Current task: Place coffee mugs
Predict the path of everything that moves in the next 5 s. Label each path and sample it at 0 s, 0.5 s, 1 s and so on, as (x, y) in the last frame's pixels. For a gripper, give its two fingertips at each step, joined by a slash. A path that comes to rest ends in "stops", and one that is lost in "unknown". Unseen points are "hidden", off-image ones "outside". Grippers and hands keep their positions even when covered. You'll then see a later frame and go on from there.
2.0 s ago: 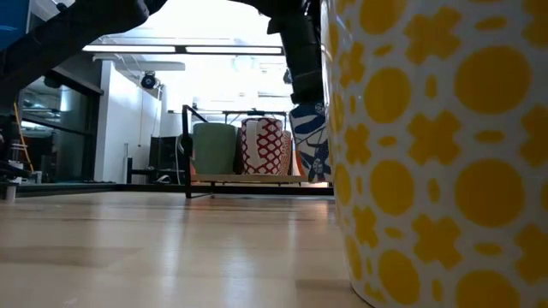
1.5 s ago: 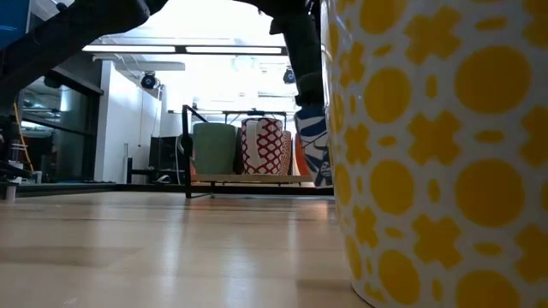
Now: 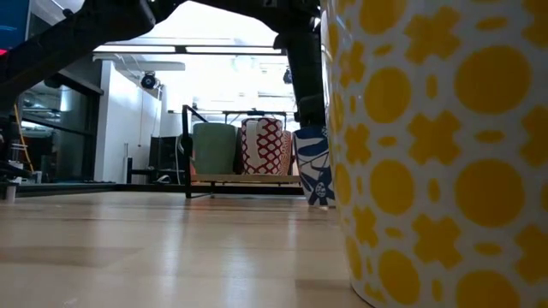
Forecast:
robot's left gripper: (327, 168)/(327, 168) (328, 163)/(330, 163) (312, 137)/(313, 135) (272, 88)/(276, 79) (261, 42)/(256, 21) (164, 12)/outside (52, 22)/(28, 3) (60, 39)/(39, 25) (61, 66)/(41, 55) stops
robot's right gripper: (514, 122)/(511, 123) (508, 122)/(505, 123) (507, 122)/(504, 123) (498, 122)/(496, 123) (451, 104)/(450, 109) (433, 77)/(431, 87) outside outside outside/(331, 4) outside/(381, 52) (416, 47)/(370, 94)

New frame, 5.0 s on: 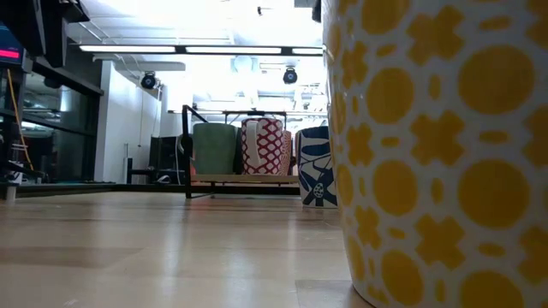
yellow and white patterned mug: (455, 144) (455, 144) (435, 128) (329, 48) (279, 12) (301, 36) (313, 76) (313, 108) (313, 140) (311, 141) (309, 143)
robot's left gripper: (59, 67)/(40, 58) (64, 67)/(46, 58) (67, 67)/(50, 59) (70, 67)/(53, 59) (79, 67)/(64, 60) (80, 66)/(66, 59) (92, 64)/(81, 59) (100, 68)/(92, 63) stops
robot's right gripper: (416, 47)/(370, 94) (401, 129)/(357, 158) (379, 164)/(360, 176) (318, 119)/(318, 119) outside (300, 51)/(300, 51) (330, 78)/(330, 78) (326, 118)/(326, 118) (322, 144)/(322, 144) (316, 143)/(316, 143) (316, 143)/(316, 143)

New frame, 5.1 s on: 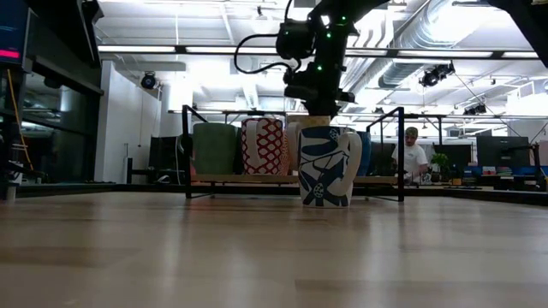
robot's left gripper: (99, 68)/(92, 63) (99, 68)/(92, 63) (99, 68)/(92, 63) (99, 68)/(92, 63) (99, 68)/(92, 63) (99, 68)/(92, 63) (106, 65)/(100, 59) (115, 67)/(111, 62) (117, 70)/(114, 65) stops
robot's right gripper: (316, 144)/(316, 144) (316, 146)/(316, 146) (319, 150)/(319, 150) (315, 148)/(319, 148) (313, 134)/(317, 133) (332, 97)/(336, 97) (340, 63)/(340, 67) (344, 133)/(345, 133) (333, 140)/(341, 139) (333, 163)/(345, 164) (331, 171)/(338, 171)

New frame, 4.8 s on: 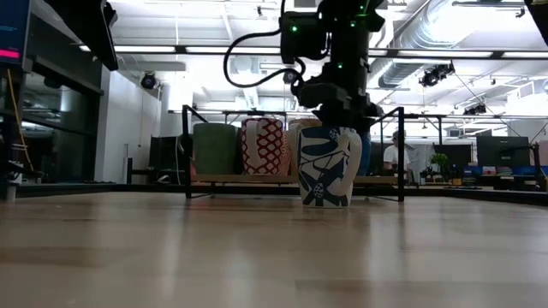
blue and white patterned mug: (328, 167) (330, 166) (341, 147) (352, 127) (362, 112) (359, 127) (360, 138) (358, 144) stops
robot's left gripper: (118, 70)/(114, 65) (118, 70)/(114, 65) (119, 70)/(115, 65) (118, 70)/(114, 65) (123, 71)/(120, 66) (127, 73)/(124, 69) stops
robot's right gripper: (336, 172)/(347, 171) (335, 171)/(336, 171) (359, 127)/(360, 127) (375, 79)/(375, 79) (374, 116)/(374, 116) (366, 129)/(366, 129) (363, 136)/(363, 136) (364, 145)/(364, 145) (363, 144)/(364, 144) (362, 144)/(366, 144) (363, 135)/(368, 134)

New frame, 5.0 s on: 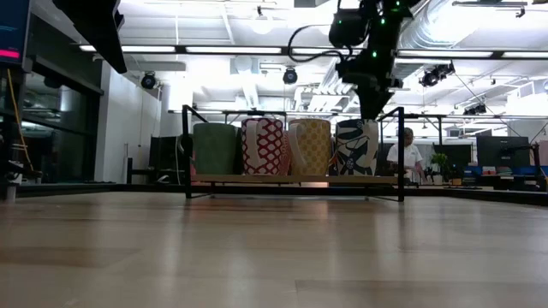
robot's left gripper: (127, 73)/(124, 69) (123, 74)/(121, 71) (104, 65)/(99, 64) (119, 70)/(122, 70) (110, 79)/(107, 81) (108, 80)/(104, 82) (108, 80)/(104, 82) (108, 80)/(104, 82) (108, 80)/(104, 82) (108, 80)/(104, 82) (104, 105)/(108, 106)
robot's right gripper: (364, 133)/(368, 132) (377, 82)/(382, 85) (419, 79)/(419, 86) (395, 76)/(394, 88) (412, 67)/(400, 77) (450, 76)/(434, 85) (450, 86)/(435, 94) (456, 79)/(442, 87) stops

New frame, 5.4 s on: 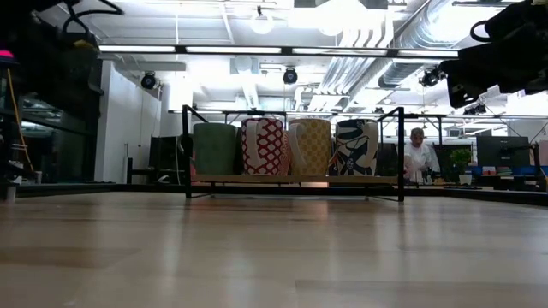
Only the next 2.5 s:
robot's left gripper: (91, 122)/(99, 120) (92, 128)/(103, 123) (92, 118)/(101, 109) stops

